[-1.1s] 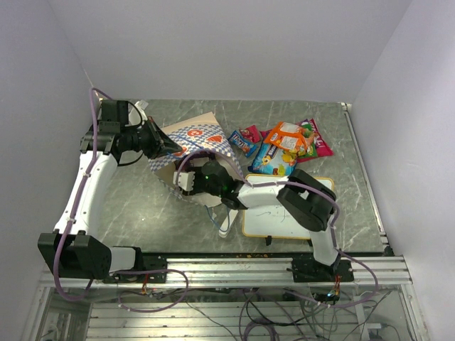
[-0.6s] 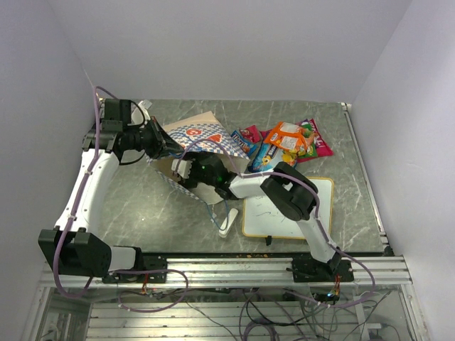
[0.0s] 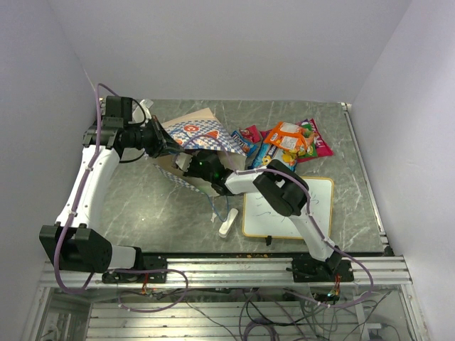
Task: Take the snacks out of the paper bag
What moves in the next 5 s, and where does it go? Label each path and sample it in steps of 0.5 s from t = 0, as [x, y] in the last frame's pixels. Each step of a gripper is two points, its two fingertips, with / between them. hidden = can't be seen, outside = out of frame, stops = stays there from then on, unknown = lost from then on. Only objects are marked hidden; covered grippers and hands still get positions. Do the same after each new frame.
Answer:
blue checkered paper bag: [198, 152] [195, 156] [194, 156] [193, 152] [191, 147] [188, 143] [183, 143] [181, 150] [179, 156] [167, 158] [151, 158]
purple snack packet: hidden hidden [203, 174] [211, 147] [228, 114] [253, 105] [247, 132] [244, 137] [242, 140] stops
robot's left gripper: [184, 149]/[184, 149] [184, 146]/[184, 146] [185, 140]/[185, 140] [186, 121]/[186, 121] [171, 107]/[171, 107] [167, 103]/[167, 103] [175, 80]/[175, 80] [170, 84]/[170, 84] [137, 137]/[138, 137] [115, 161]/[129, 139] [92, 161]/[111, 137]
robot's right gripper: [186, 162]/[186, 161] [191, 170]/[191, 169] [195, 166]/[196, 165] [204, 154]/[204, 153] [232, 97]/[233, 96] [254, 96]/[254, 95] [243, 126]/[245, 124] [238, 134]/[255, 120] [239, 114]/[260, 104] [255, 113]/[279, 110] [273, 133]/[300, 132]

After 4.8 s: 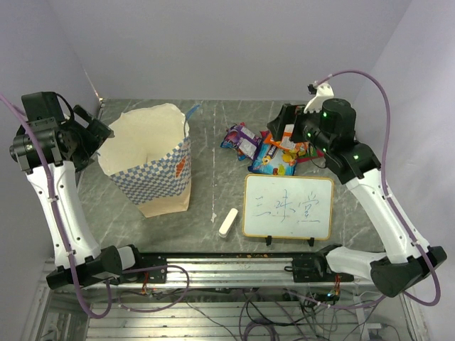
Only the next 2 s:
blue checkered paper bag: [149, 158] [156, 159] stops
robot's left gripper: [94, 158]/[112, 135] [97, 134]/[120, 116] [148, 127]/[171, 122] [150, 142]/[172, 140] [135, 160]/[158, 168]
robot's right gripper: [269, 124]/[295, 122] [286, 138]/[314, 137] [302, 150]/[331, 149] [301, 163]/[329, 163] [315, 167]/[340, 169]

